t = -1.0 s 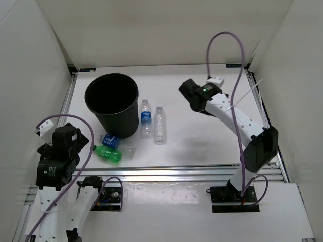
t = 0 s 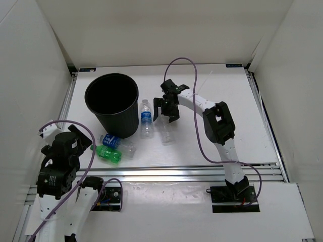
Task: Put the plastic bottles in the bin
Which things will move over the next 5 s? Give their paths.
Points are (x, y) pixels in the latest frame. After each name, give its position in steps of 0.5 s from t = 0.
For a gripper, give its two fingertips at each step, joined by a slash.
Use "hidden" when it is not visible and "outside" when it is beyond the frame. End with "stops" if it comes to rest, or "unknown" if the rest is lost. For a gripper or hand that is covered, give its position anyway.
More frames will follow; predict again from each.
clear unlabeled bottle: (166, 127) (171, 111) (126, 69) (108, 105) hidden hidden hidden hidden hidden hidden hidden
green bottle: (107, 153) (107, 153) (107, 153) (107, 153) (105, 157) (84, 135) (90, 89) (115, 106) stops
slim blue-label bottle: (146, 119) (146, 119) (146, 119) (146, 119) (146, 119) (146, 119) (146, 119) (146, 119) (146, 121) (150, 123) (135, 110)
robot's left gripper: (66, 149)/(83, 135) (67, 146)/(84, 133) (86, 151)/(100, 137) (96, 157)/(110, 143) (103, 163)/(110, 150) (88, 145)/(92, 134) (82, 91)/(98, 82) (53, 103)/(75, 93) (72, 127)/(92, 118) (82, 139)/(98, 127) (100, 154)/(110, 139)
robot's right gripper: (155, 121)/(169, 122) (164, 105)/(173, 106) (115, 64)/(125, 60) (106, 65)/(125, 54) (126, 65)/(148, 50) (127, 84)/(147, 69) (145, 76)/(165, 71) (154, 89)/(169, 92) (139, 114)/(151, 118) (148, 121)/(154, 122) (142, 49)/(147, 48)

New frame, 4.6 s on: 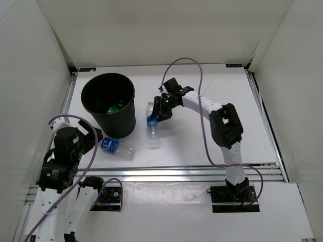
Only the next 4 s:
slim blue-label bottle: (152, 122) (132, 108) (111, 95) (115, 105) stops
wide blue-label bottle: (117, 148) (118, 147) (119, 147) (118, 144) (116, 143) (115, 143) (105, 123) (96, 90) (102, 91)
robot's left gripper: (84, 141)/(99, 129) (102, 155)/(111, 140) (109, 152)/(117, 137) (111, 157)/(114, 141) (107, 155)/(108, 139) (109, 148)/(109, 140) (83, 134)/(82, 125) (83, 88)/(98, 75) (72, 124)/(88, 111)
robot's right gripper: (151, 119)/(157, 121) (132, 45)/(138, 43) (112, 81)/(127, 73) (151, 68)/(167, 57) (142, 95)/(158, 86) (142, 101)/(157, 92) (150, 106)/(167, 100) (163, 100)/(179, 98) (182, 109)/(199, 112)

